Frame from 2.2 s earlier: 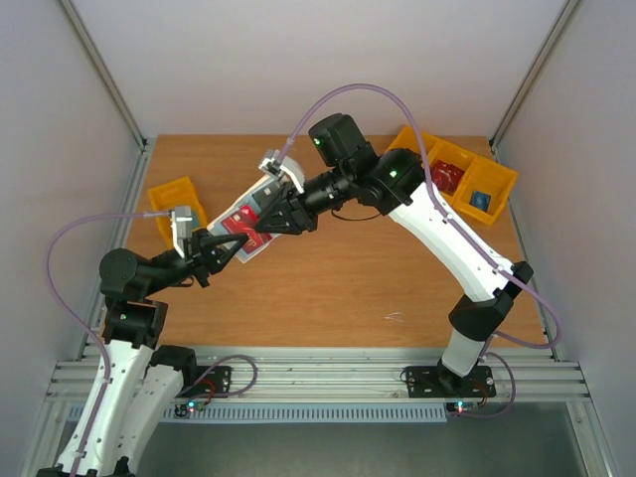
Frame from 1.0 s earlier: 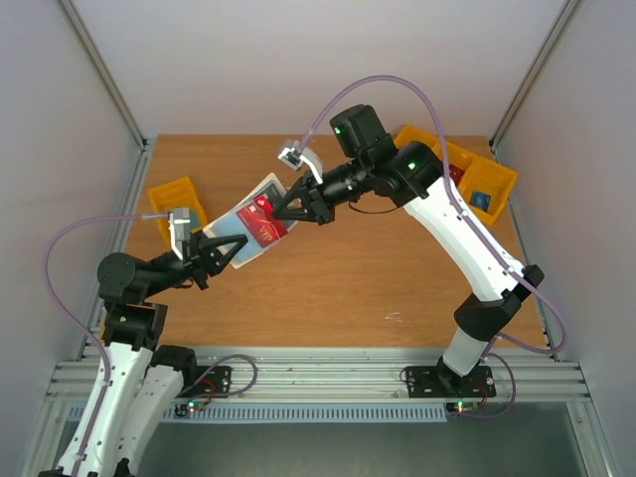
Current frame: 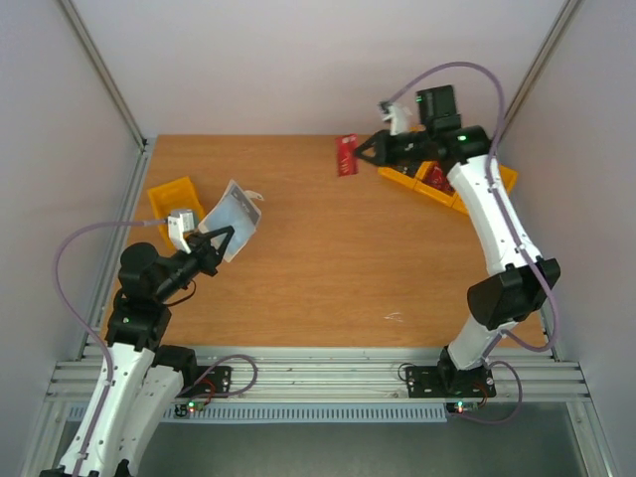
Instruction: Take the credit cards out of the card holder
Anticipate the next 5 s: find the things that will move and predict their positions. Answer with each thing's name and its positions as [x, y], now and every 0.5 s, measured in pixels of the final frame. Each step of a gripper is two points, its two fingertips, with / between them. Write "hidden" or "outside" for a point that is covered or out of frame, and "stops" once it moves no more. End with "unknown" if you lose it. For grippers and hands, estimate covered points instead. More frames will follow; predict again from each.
card holder with clear sleeves: [231, 221] [228, 217] [227, 210] [233, 211] [240, 220] [246, 229] [250, 211] [254, 191] [252, 187] [227, 208] [217, 199]
red credit card: [347, 155] [437, 157] [444, 171] [444, 176] hidden hidden hidden hidden [444, 176] stops
black VIP credit card: [244, 207] [242, 204] [241, 198] [249, 200] [261, 212] [270, 222] [271, 209] [271, 192] [267, 187] [246, 207] [238, 198]
robot's left gripper: [230, 228]/[231, 228] [227, 226]/[228, 226] [228, 214]/[229, 214] [229, 213]/[230, 213] [234, 220]/[234, 221] [231, 243]/[232, 245] [230, 243]/[230, 246] [196, 206]/[217, 217] [222, 207]/[225, 212] stops
robot's right gripper: [355, 153]/[355, 153] [453, 145]/[453, 145] [449, 159]/[450, 159] [448, 158]/[459, 159] [325, 161]/[325, 148] [306, 229]/[292, 194] [282, 227]/[280, 223] [286, 196]/[286, 195] [275, 197]/[276, 196] [258, 214]/[258, 213] [253, 213]/[253, 213]

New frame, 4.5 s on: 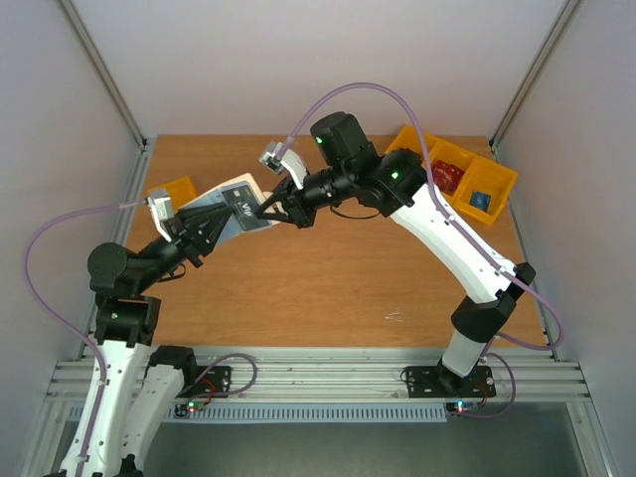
card holder with clear sleeves: [227, 209] [217, 199] [207, 189] [202, 183] [208, 187] [224, 205] [233, 216] [236, 218] [249, 211] [263, 205] [285, 207]
black VIP credit card: [245, 208] [238, 198] [231, 188] [225, 182] [227, 187] [242, 206] [247, 220] [247, 221] [244, 219] [239, 215] [233, 213]
robot's left gripper: [224, 205]/[228, 209] [224, 202]/[227, 208] [213, 191]/[213, 191] [208, 178]/[210, 182] [215, 187]/[215, 187] [229, 212]/[229, 212] [231, 219]/[231, 219] [230, 221]/[230, 221] [228, 220]/[228, 220] [221, 216]/[221, 216] [219, 216]/[219, 216]
robot's right gripper: [258, 214]/[258, 213] [252, 213]/[252, 213] [242, 197]/[242, 196] [235, 183]/[235, 182] [237, 195]/[237, 194] [238, 216]/[236, 210] [263, 216]/[261, 209] [265, 212]/[265, 212] [278, 202]/[278, 202] [291, 190]/[291, 190] [291, 205]/[291, 205]

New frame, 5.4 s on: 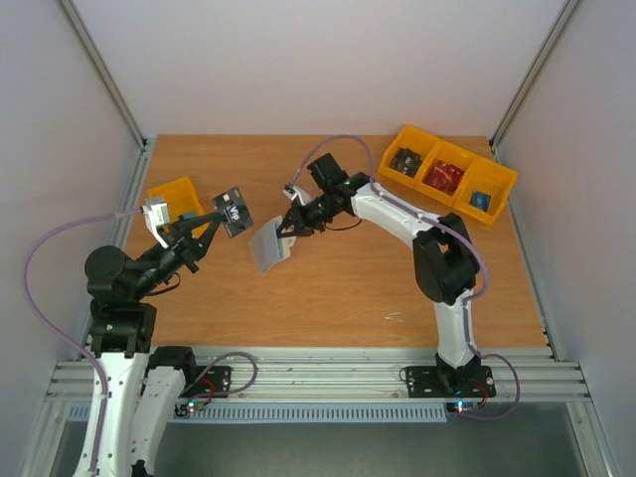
card holder with clear sleeves: [270, 243] [291, 267] stops
black VIP credit card: [233, 212] [233, 212] [238, 214] [280, 185] [323, 155] [370, 143] [413, 147] [406, 158] stops
robot's left gripper: [219, 215]/[219, 215] [219, 214]/[219, 214] [223, 217]/[223, 217] [224, 218]/[224, 218] [211, 209]/[227, 220] [182, 254]/[203, 235] [171, 266]/[188, 240] [169, 265]/[187, 239] [173, 260]/[190, 236] [217, 265]/[236, 245] [240, 278]/[263, 262]
robot's right gripper: [277, 235]/[277, 235] [327, 251]/[340, 250] [292, 215]/[293, 193] [256, 226]/[254, 219] [279, 182]/[279, 182] [405, 145]/[405, 145] [414, 147]/[414, 147] [407, 147]/[415, 152] [420, 100]/[439, 101] [309, 232]/[326, 222] [304, 263]/[320, 257]

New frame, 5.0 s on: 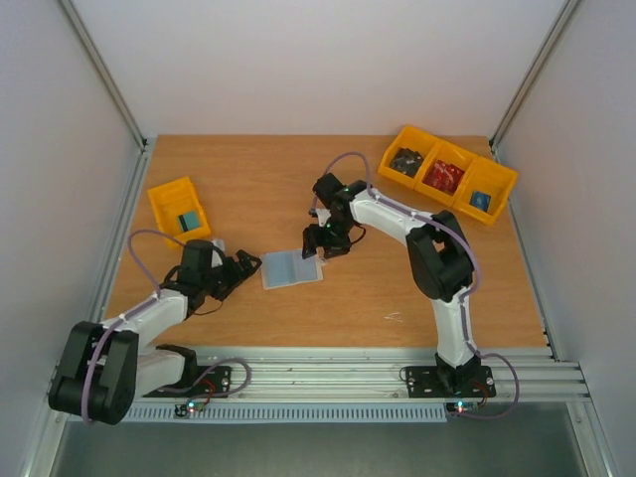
card holder with clear sleeves: [291, 267] [287, 269] [286, 261] [284, 217] [265, 204] [264, 203] [261, 206] [258, 209] [254, 208] stops
robot's left gripper: [240, 278]/[262, 261] [255, 267]/[275, 259] [285, 263]/[286, 263] [280, 214]/[280, 214] [258, 204]/[258, 205] [257, 205]/[257, 207] [254, 207]/[254, 208] [252, 211]/[252, 212] [251, 211]/[251, 213] [250, 210]/[250, 211] [248, 202]/[258, 224]
robot's right gripper: [304, 261]/[320, 254] [299, 264]/[315, 258] [296, 264]/[308, 261] [326, 205]/[334, 193] [311, 214]/[308, 191] [300, 207]/[300, 199] [289, 229]/[284, 207] [303, 212]/[302, 207] [290, 210]/[290, 207] [274, 218]/[273, 213] [269, 213]/[269, 213]

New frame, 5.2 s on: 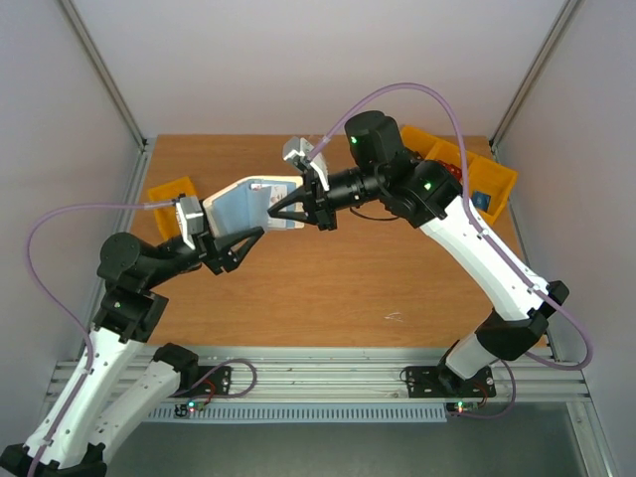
card holder with clear sleeves: [252, 206] [251, 204] [249, 202] [270, 186] [278, 190] [267, 207] [256, 210] [245, 208] [244, 205] [246, 203] [249, 201]
white patterned credit card: [269, 206] [267, 205] [266, 203] [283, 187] [286, 192] [273, 212] [265, 216] [259, 212] [258, 209] stops
robot's left gripper: [249, 202]/[262, 230] [254, 215]/[255, 217] [252, 215]/[253, 216] [212, 184]/[229, 192] [225, 196]/[237, 203] [252, 218]/[256, 226] [255, 225]/[257, 230] [256, 228]/[256, 228] [252, 223]/[252, 223] [251, 222]/[251, 222] [249, 216]/[250, 218]
robot's right gripper: [270, 212]/[270, 212] [273, 215]/[272, 209] [279, 208]/[278, 204] [289, 192]/[289, 192] [303, 196]/[303, 195] [282, 216]/[282, 216] [273, 220]/[273, 219] [269, 219]/[268, 210] [284, 213]/[283, 205] [280, 208]/[280, 208] [283, 205]/[283, 205]

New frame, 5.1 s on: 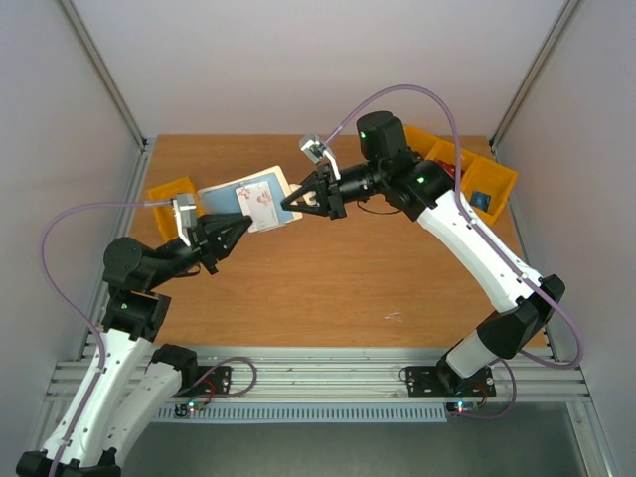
card holder with clear sleeves: [249, 201] [285, 193] [306, 203] [302, 244] [305, 252] stops
white patterned credit card: [257, 206] [239, 198] [226, 194] [227, 195] [236, 199] [244, 203] [251, 208] [310, 211] [386, 225] [401, 243] [401, 244]
robot's left gripper: [249, 217]/[249, 218] [238, 207]/[238, 207] [223, 207]/[223, 207] [223, 207]/[223, 207] [230, 211]/[230, 211] [247, 220]/[247, 220] [249, 226]/[249, 226] [231, 210]/[252, 225] [223, 226]/[248, 230] [223, 229]/[249, 232] [230, 246]/[257, 244]
robot's right gripper: [284, 205]/[284, 205] [309, 183]/[309, 183] [319, 205]/[319, 205] [311, 242]/[314, 243] [345, 212]/[363, 212] [283, 229]/[281, 206] [269, 216]/[268, 213] [293, 189]/[293, 189] [399, 235]/[399, 235] [406, 247]/[412, 250] [379, 216]/[397, 212]

